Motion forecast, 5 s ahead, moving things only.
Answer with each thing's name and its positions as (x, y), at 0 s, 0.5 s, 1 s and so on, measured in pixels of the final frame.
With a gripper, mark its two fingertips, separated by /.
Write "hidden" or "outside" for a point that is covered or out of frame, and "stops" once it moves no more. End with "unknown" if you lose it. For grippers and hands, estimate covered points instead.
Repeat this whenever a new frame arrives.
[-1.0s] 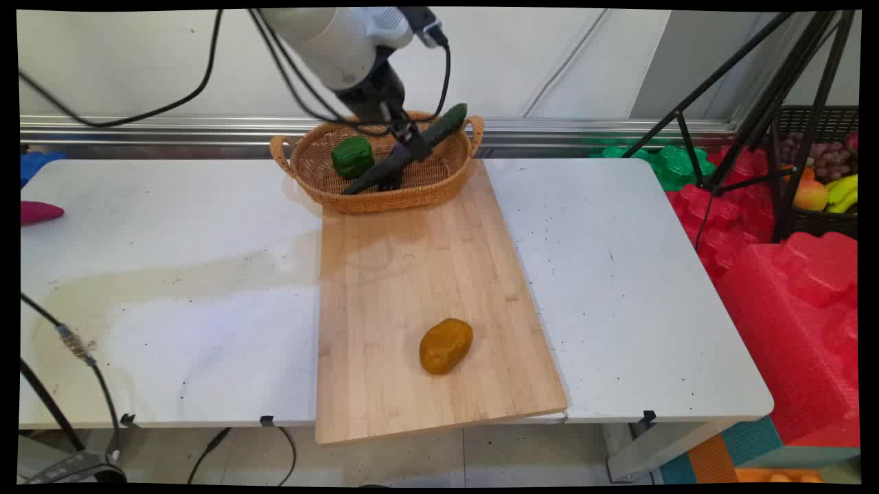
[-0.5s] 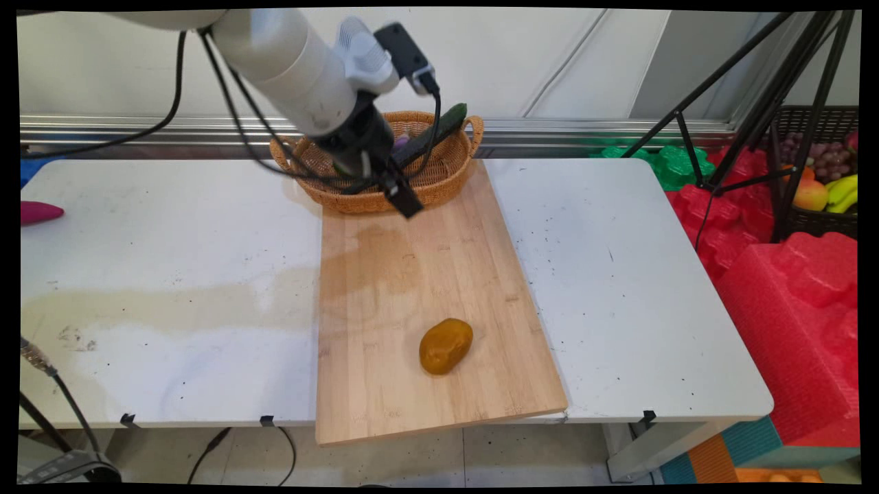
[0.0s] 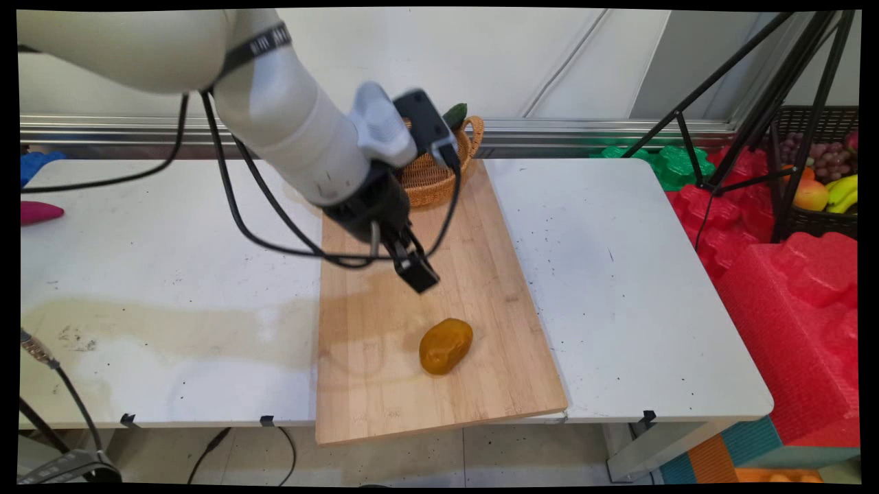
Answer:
yellow-brown potato: (445, 346) (445, 346) (445, 346) (445, 346) (445, 343) (448, 323) (447, 264) (441, 178) (421, 121) (410, 102) (404, 107)
black robot gripper: (427, 288)/(415, 251) (446, 328)/(432, 290) (455, 355)/(440, 316) (459, 368)/(443, 329) (457, 366)/(444, 335) (458, 345)/(446, 317) (457, 283)/(445, 259) (451, 192)/(440, 173) (432, 132)/(422, 116) (420, 111)/(411, 96) (414, 116)/(405, 102)

